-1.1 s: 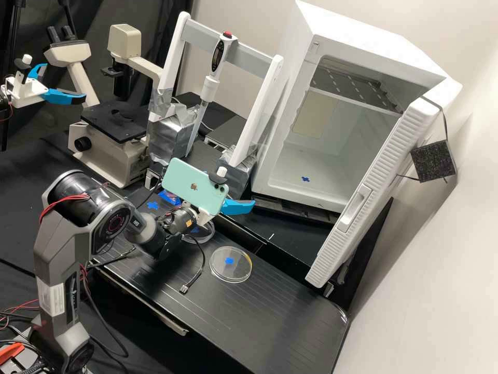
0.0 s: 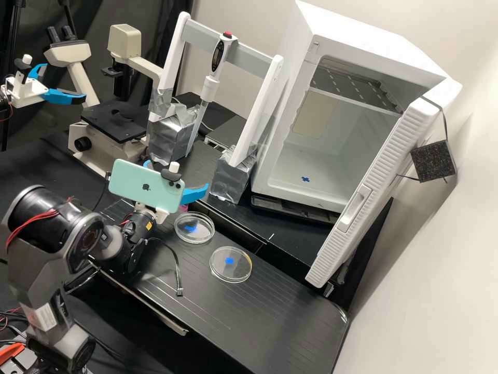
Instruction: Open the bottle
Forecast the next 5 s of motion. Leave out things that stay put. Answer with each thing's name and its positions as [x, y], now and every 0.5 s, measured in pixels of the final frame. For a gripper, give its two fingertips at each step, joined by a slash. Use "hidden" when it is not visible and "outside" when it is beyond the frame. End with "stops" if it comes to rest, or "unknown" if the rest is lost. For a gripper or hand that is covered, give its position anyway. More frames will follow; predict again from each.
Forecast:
robot's right gripper: [210, 186]/[149, 161] [188, 177]/[180, 173] [187, 177]/[179, 174] [182, 175]/[174, 172] [183, 175]/[175, 172] [185, 177]/[177, 174] [185, 177]/[177, 174] [183, 167]/[175, 163] [170, 178]/[161, 175] [165, 191]/[156, 187] [186, 203]/[122, 182]

